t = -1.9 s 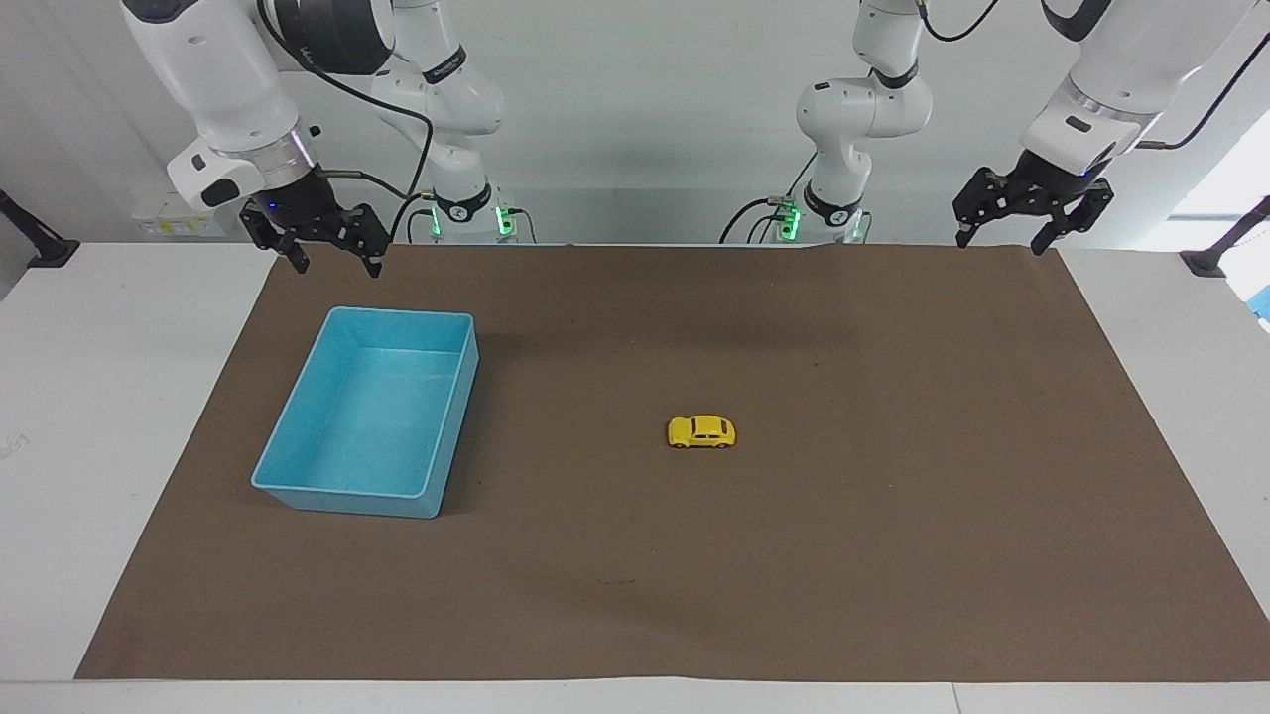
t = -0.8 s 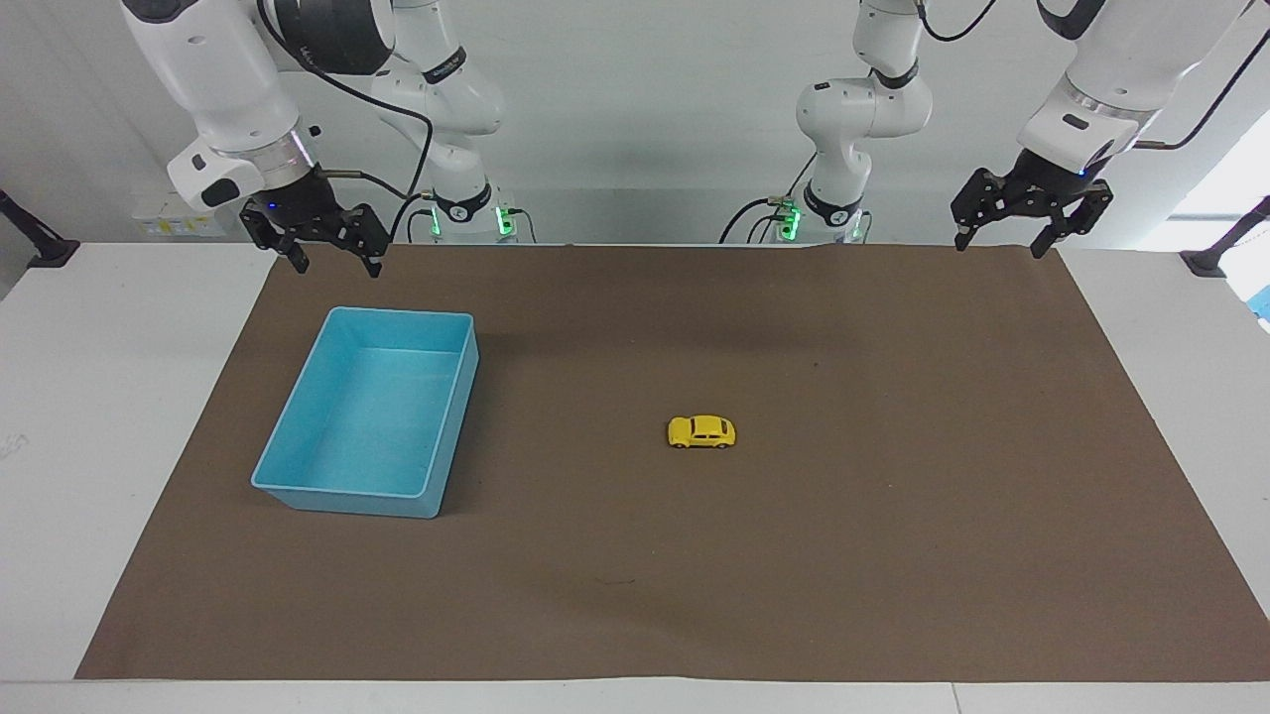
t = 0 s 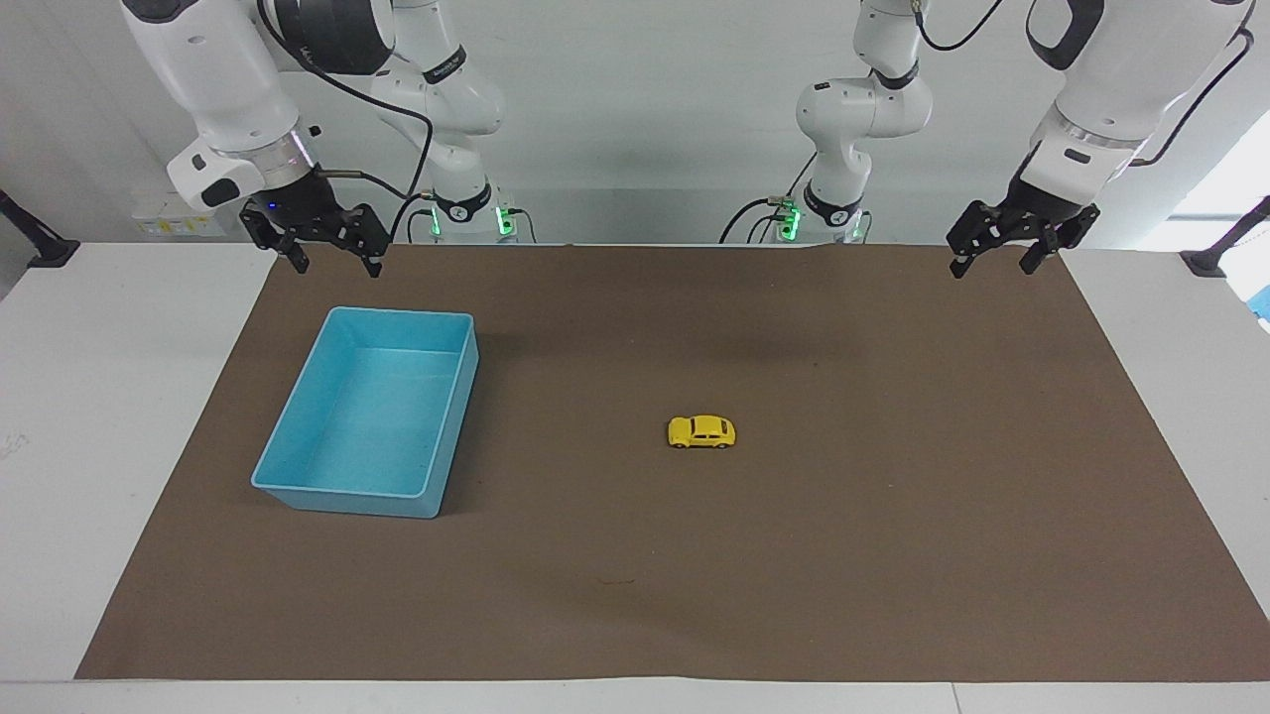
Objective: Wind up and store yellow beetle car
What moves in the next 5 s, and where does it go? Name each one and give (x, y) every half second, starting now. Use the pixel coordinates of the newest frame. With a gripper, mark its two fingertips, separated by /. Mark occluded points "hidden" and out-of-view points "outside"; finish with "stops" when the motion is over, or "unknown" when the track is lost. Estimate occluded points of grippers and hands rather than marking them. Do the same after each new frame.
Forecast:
robot's left gripper: (962, 271)/(1027, 267) (942, 305)/(987, 279) (927, 336)/(939, 293) (919, 363)/(911, 315) (913, 384)/(892, 335) (900, 400)/(874, 350) (820, 429)/(801, 378) (760, 439)/(744, 390) (714, 447)/(702, 400) (715, 450)/(703, 403) (709, 440)/(704, 419)

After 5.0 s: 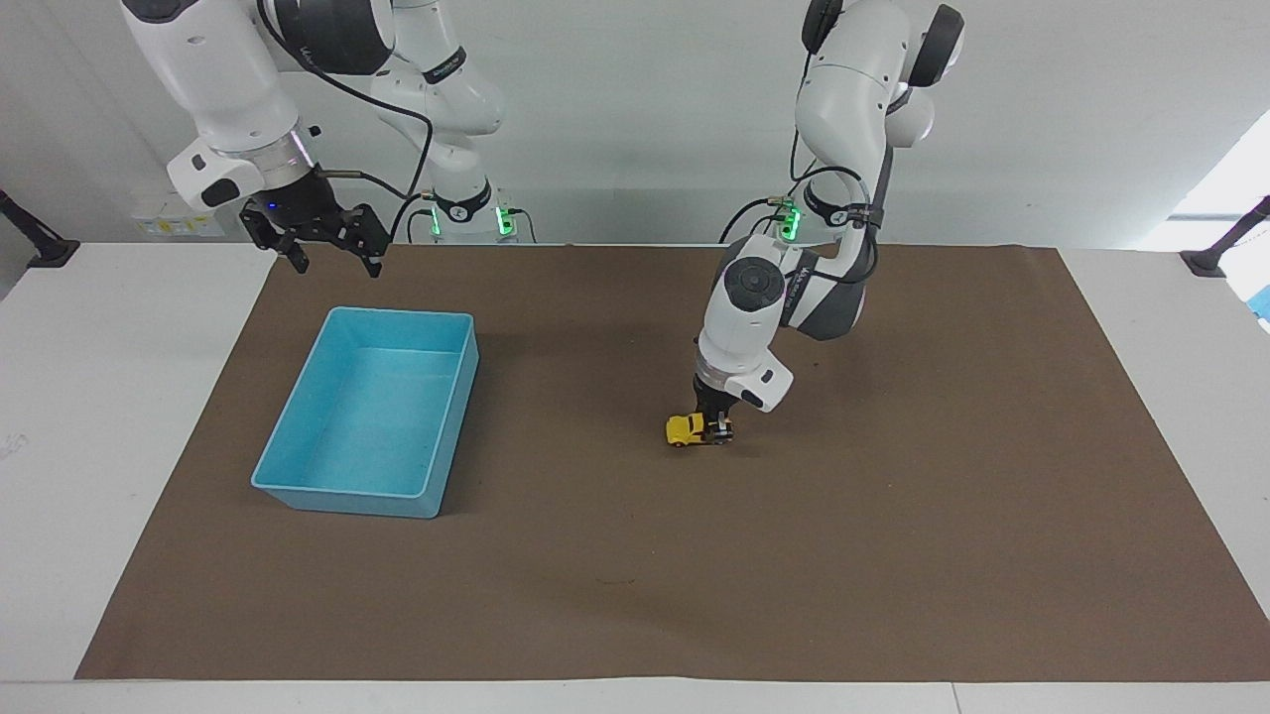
yellow beetle toy car: (698, 428) (727, 430) (759, 433) (762, 434) (676, 434) (553, 434) (497, 435) stops
robot's left gripper: (709, 440)/(704, 419) (733, 441)/(728, 419) (783, 447)/(777, 424) (795, 455)/(788, 423) (811, 456)/(799, 405) (813, 456)/(801, 405) (846, 466)/(829, 414) (876, 453)/(858, 401) (917, 425)/(912, 374) (934, 410)/(946, 363) (964, 369)/(1006, 340)

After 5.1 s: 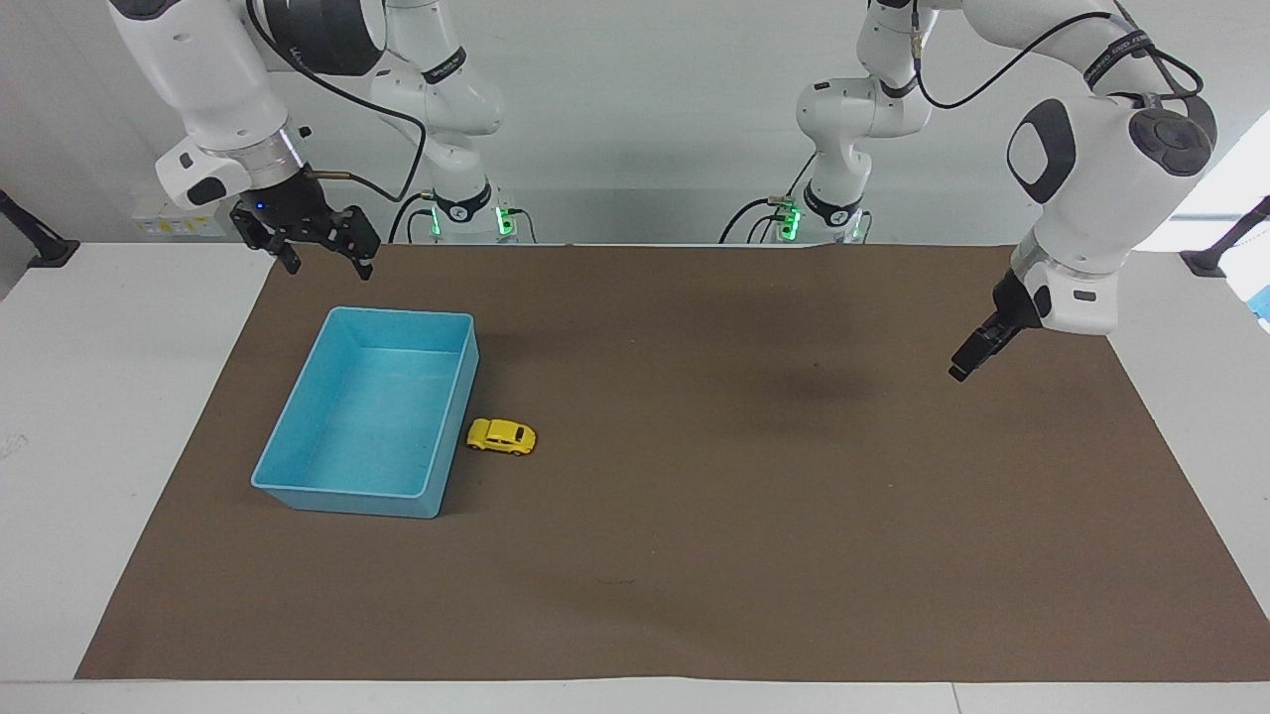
robot's left gripper: (968, 361)/(1016, 339) (984, 335)/(1046, 330) (984, 302)/(1050, 299) (987, 268)/(1056, 265) (979, 268)/(1047, 266) (976, 268)/(1043, 266) (980, 268)/(1046, 266) (972, 266)/(1038, 264) (953, 264)/(1021, 264) stops
robot's right gripper: (306, 268)/(373, 275) (349, 287)/(409, 303) (410, 297)/(456, 329) (458, 309)/(485, 354) (480, 322)/(491, 372) (491, 351)/(492, 402) (505, 379)/(500, 429) (512, 403)/(507, 450) (505, 409)/(500, 454) (511, 420)/(509, 444) (512, 416)/(510, 441)

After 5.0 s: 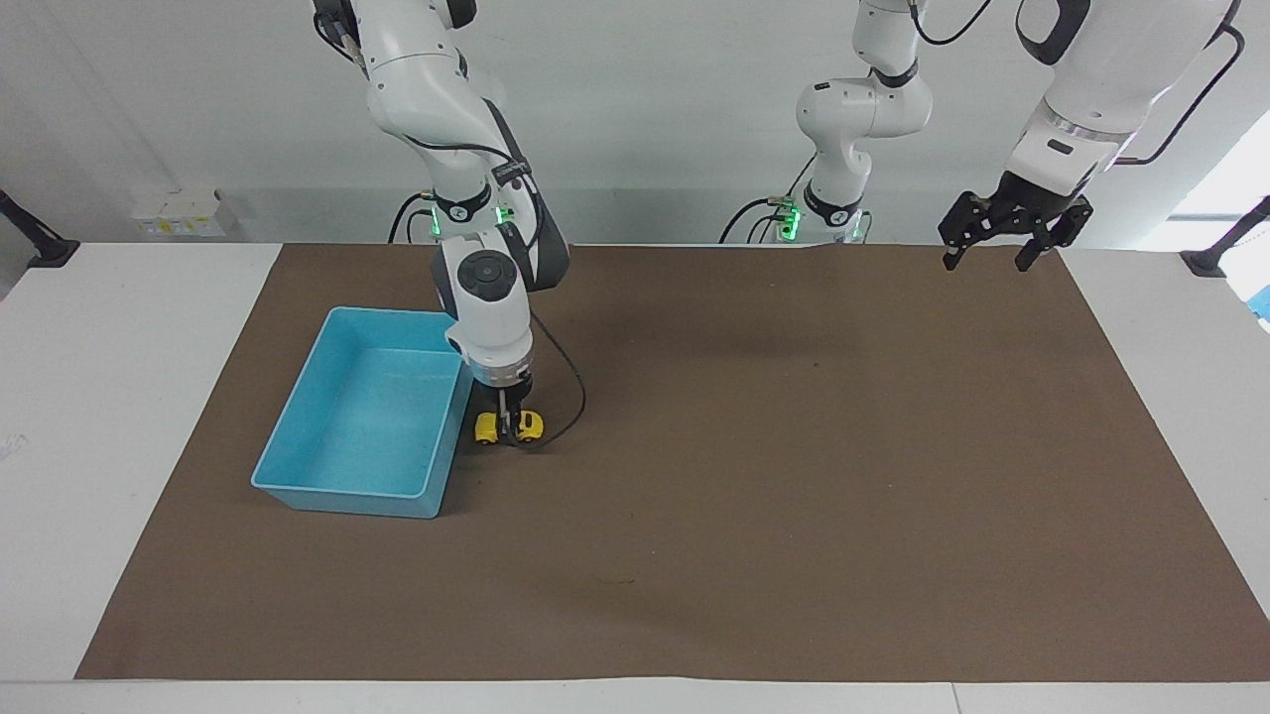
yellow beetle toy car: (508, 426) (516, 416) (514, 398) (506, 373) (448, 365) (392, 367) (362, 363) (355, 364) (370, 384) (379, 395) (390, 407)
robot's right gripper: (512, 416)/(510, 441) (520, 407)/(520, 432) (514, 377)/(519, 401) (501, 354)/(513, 377) (439, 353)/(458, 372) (393, 353)/(418, 368) (349, 349)/(380, 355) (355, 359)/(385, 364) (366, 380)/(395, 384) (378, 393)/(406, 396) (385, 403)/(412, 406)

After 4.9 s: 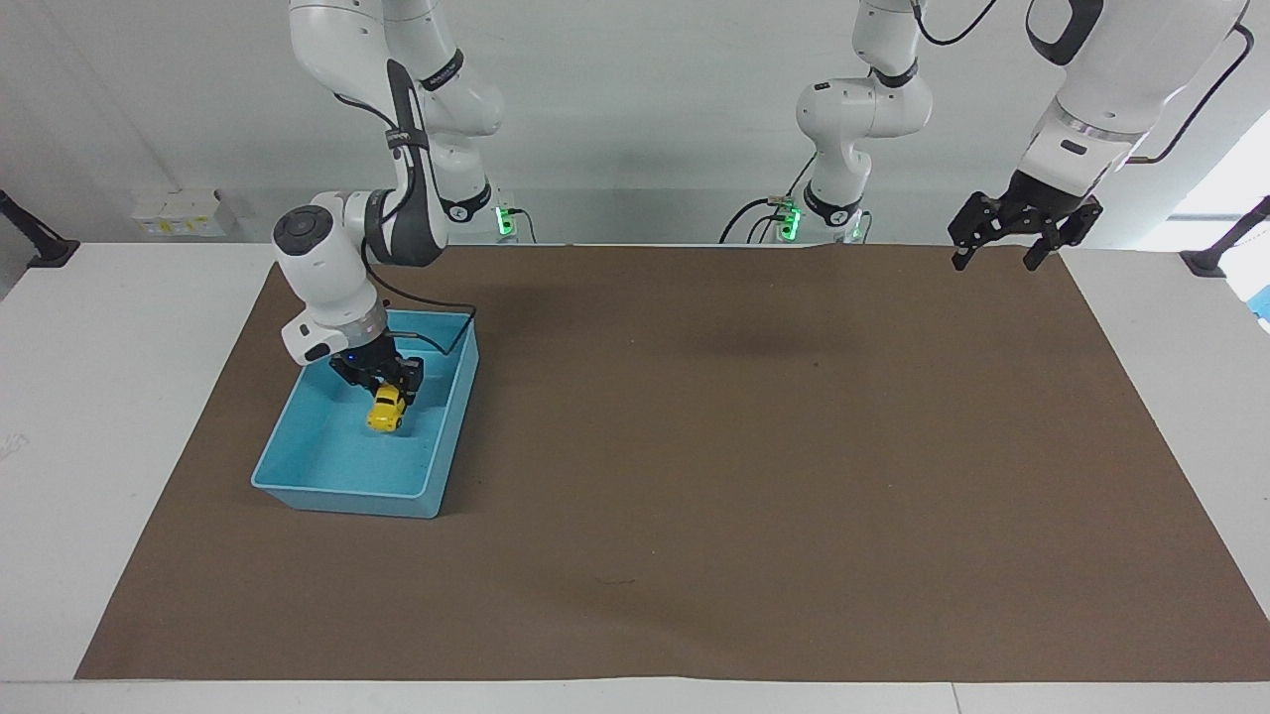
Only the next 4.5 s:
robot's right gripper: (385, 402)/(412, 405) (387, 403)/(413, 406) (368, 400)/(419, 405) (349, 374)/(404, 380) (336, 330)/(394, 339) (318, 289)/(382, 298) (305, 259)/(372, 266) stops

